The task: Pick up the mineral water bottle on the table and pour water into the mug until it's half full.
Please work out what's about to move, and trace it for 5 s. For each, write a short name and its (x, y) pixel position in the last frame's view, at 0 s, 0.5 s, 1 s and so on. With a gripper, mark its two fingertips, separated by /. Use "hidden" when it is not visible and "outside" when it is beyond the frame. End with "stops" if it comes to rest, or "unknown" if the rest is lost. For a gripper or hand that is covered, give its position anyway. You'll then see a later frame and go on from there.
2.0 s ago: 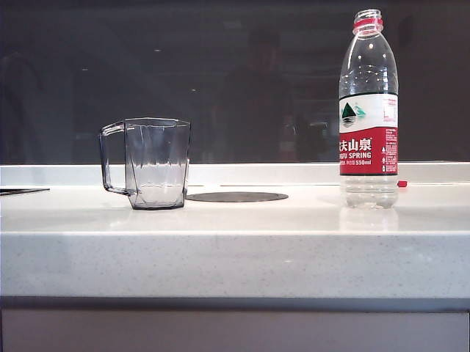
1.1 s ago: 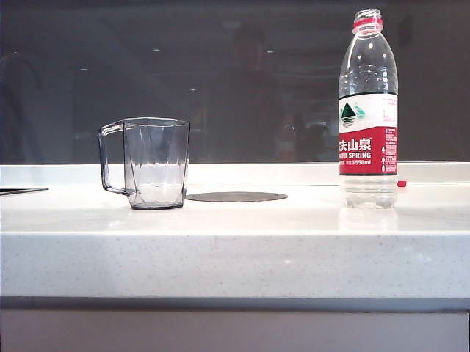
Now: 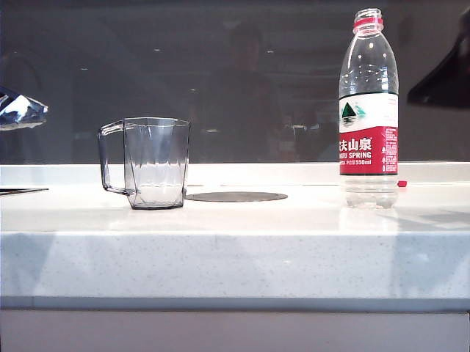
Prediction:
clear water bottle with red and white label: (369, 110) (369, 110) (369, 110) (369, 110) (370, 110) (370, 110) (370, 110) (348, 102) (294, 90) (248, 94) (250, 104)
robot's left gripper: (42, 113)/(42, 113) (42, 113)/(42, 113) (42, 113)/(42, 113) (42, 113)/(42, 113) (42, 113)/(42, 113) (42, 113)/(42, 113) (41, 114)/(41, 114) (28, 120)/(28, 120) outside outside outside
robot's right gripper: (416, 93)/outside (363, 134)/(426, 140) (327, 153)/(385, 158) (327, 166)/(385, 171) (336, 167)/(377, 170) (337, 167)/(376, 170) (338, 167)/(377, 170) (332, 166)/(364, 166) (282, 152)/(308, 140) (270, 146)/(286, 123) (286, 142)/(291, 113)

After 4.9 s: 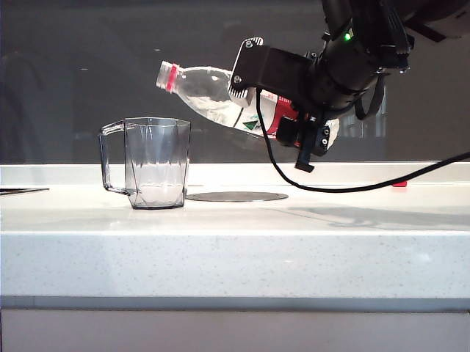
clear water bottle with red and white label: (248, 103) (257, 107) (261, 105) (263, 105) (264, 103) (264, 100) (254, 93) (261, 60) (287, 22) (340, 57) (380, 103)
robot's right gripper: (283, 142)/(290, 114) (297, 141)/(299, 111) (300, 126)/(299, 95) (303, 123)/(302, 92) (304, 120)/(301, 90) (303, 118)/(302, 87) (296, 116)/(297, 85) (295, 111)/(308, 83) (282, 54)/(314, 52) (350, 119)/(385, 124) (355, 161)/(389, 162)

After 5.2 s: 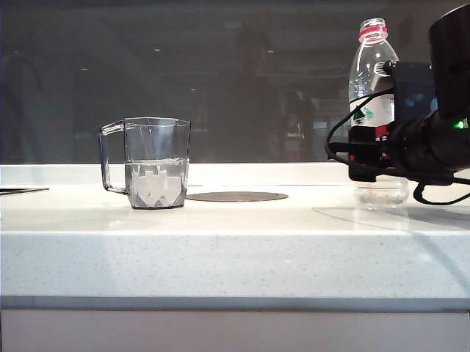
robot's right gripper: (353, 166)/(387, 167) (343, 181)/(402, 183) (363, 181)/(430, 189) (381, 162)/(449, 178) (411, 96)/(412, 97) (413, 90)/(414, 90) (413, 90)/(414, 90) outside outside outside outside

